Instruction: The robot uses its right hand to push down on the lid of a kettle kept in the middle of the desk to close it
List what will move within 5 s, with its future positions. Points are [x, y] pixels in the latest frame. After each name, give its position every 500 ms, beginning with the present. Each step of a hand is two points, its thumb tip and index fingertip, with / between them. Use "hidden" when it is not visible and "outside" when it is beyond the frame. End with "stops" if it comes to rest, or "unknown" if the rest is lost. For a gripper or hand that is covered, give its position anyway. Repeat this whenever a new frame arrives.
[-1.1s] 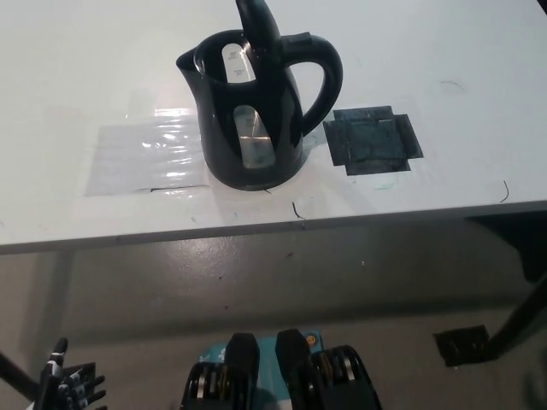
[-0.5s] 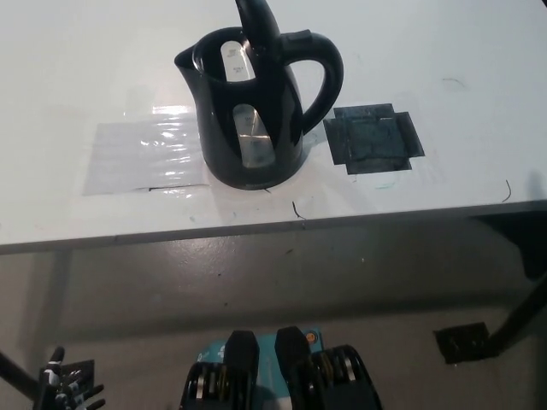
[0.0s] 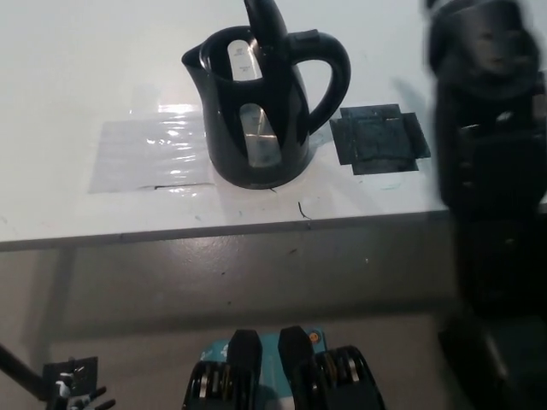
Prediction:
black kettle lid: [266, 17] [256, 17] [256, 19] [240, 34] [229, 53] [231, 52] stops
left robot hand: [71, 359]/[105, 389] [77, 372]/[113, 395] [81, 373]/[112, 404] [95, 387]/[117, 408] [112, 391]/[130, 408] [114, 387]/[130, 408] [112, 387]/[128, 408] [105, 387]/[123, 408] [84, 381]/[109, 408] [81, 369]/[110, 401] [85, 353]/[115, 384]
right robot hand: outside outside outside outside [162, 33]/[199, 0] [168, 25]/[211, 0] [197, 8]/[256, 0] [307, 48]/[371, 30] [425, 259]/[479, 174] [453, 338]/[508, 279] [482, 369]/[528, 336]

